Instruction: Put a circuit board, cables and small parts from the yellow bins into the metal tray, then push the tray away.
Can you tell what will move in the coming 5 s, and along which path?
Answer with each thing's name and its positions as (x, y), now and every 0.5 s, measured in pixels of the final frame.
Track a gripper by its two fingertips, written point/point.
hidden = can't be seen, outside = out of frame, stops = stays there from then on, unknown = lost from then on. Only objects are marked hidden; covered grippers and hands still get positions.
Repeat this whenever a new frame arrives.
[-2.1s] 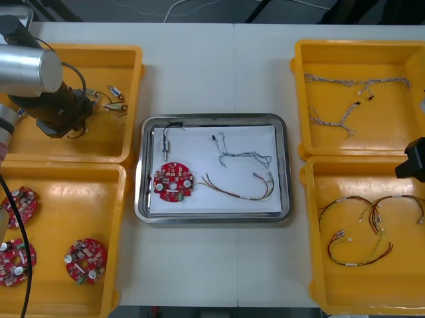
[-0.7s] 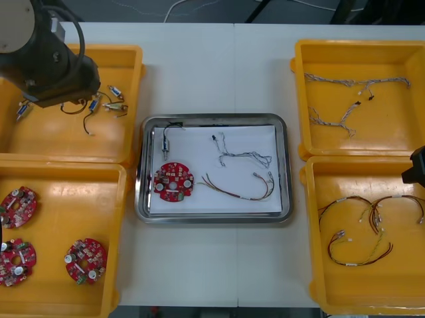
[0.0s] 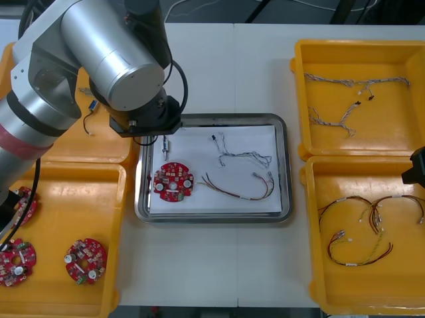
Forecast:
small solenoid with black wire: (150, 131) (179, 132) (182, 138) (182, 141) (183, 143) stops
robot's left gripper: (159, 133)/(152, 133) (191, 134)/(184, 135) (190, 140)/(184, 140) (188, 146)/(182, 146) (191, 144)/(180, 145) (195, 145)/(175, 145) (181, 130)/(158, 131) (130, 118)/(105, 116) (27, 135)/(1, 137) (7, 153)/outside (9, 149)/outside
robot's right gripper: (404, 181)/outside (404, 181)/outside (404, 181)/outside (404, 181)/outside (404, 181)/outside (404, 181)/outside (404, 181)/outside (373, 182)/(397, 180) (318, 188)/(338, 178) (281, 190)/(293, 172) (239, 199)/(242, 175)

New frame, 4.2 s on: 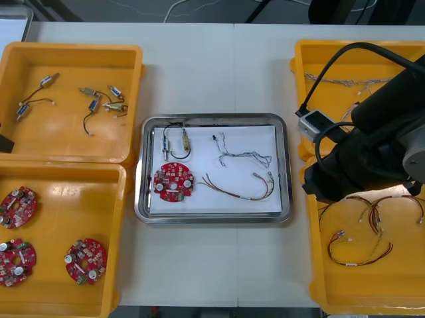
small solenoid with black wire: (184, 145) (184, 145) (184, 145) (184, 145) (184, 145) (184, 145) (184, 146) (178, 145) (187, 133) (195, 117) (196, 96)
metal tray: (213, 168) (213, 168) (213, 168) (213, 168) (213, 168) (213, 168) (213, 169) (209, 166) (215, 155) (220, 139) (222, 115)
red circuit board: (173, 182) (173, 182) (173, 182) (173, 182) (173, 182) (173, 182) (173, 183) (169, 182) (176, 169) (182, 151) (184, 128)
small solenoid with black wire: (167, 140) (167, 140) (167, 140) (167, 140) (167, 140) (167, 140) (167, 141) (161, 141) (171, 128) (178, 112) (181, 92)
grey twisted cable: (241, 153) (241, 153) (241, 153) (241, 153) (241, 153) (241, 153) (241, 154) (235, 150) (243, 141) (249, 128) (250, 105)
red, black and yellow cable: (239, 188) hidden hidden hidden (239, 188) (239, 188) (239, 189) (235, 185) (240, 174) (245, 160) (247, 136)
robot's left gripper: (11, 148)/outside (6, 151)/outside (12, 146)/outside (25, 143)/outside stops
robot's right gripper: (306, 190)/(325, 177) (260, 191)/(270, 171) (233, 204)/(233, 180) (222, 225)/(219, 201) (218, 229)/(216, 206) (218, 231)/(216, 209) (217, 224)/(217, 218) (215, 220)/(214, 214) (217, 211)/(217, 205) (224, 190)/(224, 185) (224, 164)/(224, 159)

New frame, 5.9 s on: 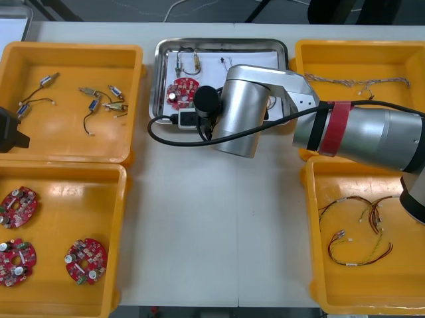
small solenoid with black wire: (195, 64) (193, 51) (193, 48) stops
metal tray: (220, 81) (218, 69) stops
red circuit board: (184, 93) (183, 80) stops
small solenoid with black wire: (180, 62) (178, 50) (178, 46) stops
grey twisted cable: (246, 72) (243, 60) stops
red, black and yellow cable: (244, 100) hidden hidden hidden hidden hidden (240, 85) stops
robot's right gripper: (223, 125)/(223, 120) (221, 111)/(221, 106) (220, 106)/(220, 101) (219, 117)/(221, 97) (221, 136)/(223, 115) (237, 141)/(249, 122) (279, 143)/(301, 131) (330, 153)/(356, 149) (370, 161)/(398, 162) (385, 165)/(413, 167) (386, 170)/(411, 171)

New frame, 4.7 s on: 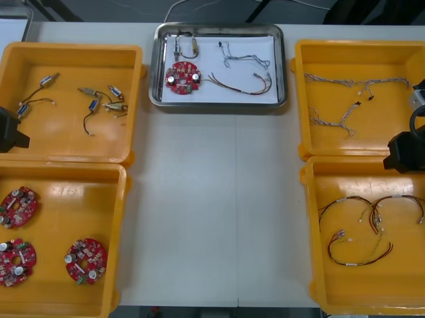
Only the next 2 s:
robot's right gripper: (386, 167)/(413, 167) (380, 171)/(406, 172) (377, 172)/(402, 173) stops

